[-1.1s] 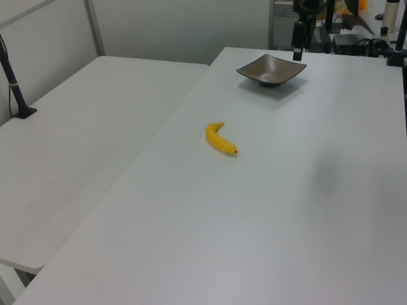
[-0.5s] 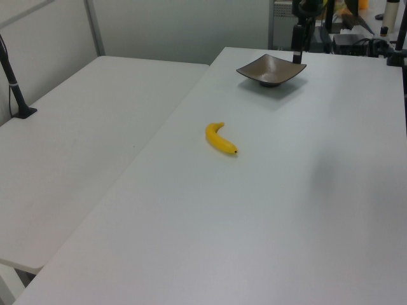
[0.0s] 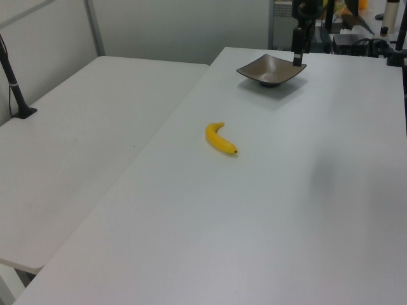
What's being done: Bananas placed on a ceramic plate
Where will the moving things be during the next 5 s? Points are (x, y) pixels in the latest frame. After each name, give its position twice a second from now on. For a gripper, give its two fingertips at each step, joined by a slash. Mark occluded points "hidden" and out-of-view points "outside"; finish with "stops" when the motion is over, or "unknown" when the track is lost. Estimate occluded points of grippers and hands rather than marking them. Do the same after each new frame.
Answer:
yellow banana: (219, 139) (219, 139) (219, 139) (219, 139) (219, 139) (219, 139) (219, 139) (219, 139) (218, 140) (215, 139) (216, 124)
gripper: (305, 54)/(297, 65) (305, 61)/(298, 74) (280, 77)/(265, 88) (256, 95)/(234, 100) (243, 105)/(220, 108) (234, 114)/(210, 114) (227, 130)/(204, 130) (225, 137)/(203, 138) (223, 140)/(204, 141) (215, 140)/(207, 141) (210, 121)/(203, 122)

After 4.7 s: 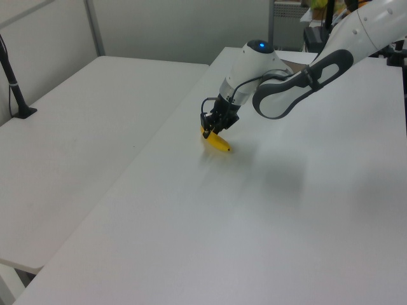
yellow banana: (214, 137) (218, 116) (228, 95) (246, 78) (264, 66) (275, 59) (277, 68) (266, 73) (277, 70) stops
gripper: (213, 137)/(205, 137) (212, 111)/(206, 112) (228, 99)/(222, 101) (246, 81)/(241, 84) (264, 67)/(259, 71) (276, 56)/(271, 60) (279, 50)/(269, 58) (283, 48)/(267, 58) (294, 48)/(279, 59) (297, 55)/(285, 68) (304, 64)/(295, 76)

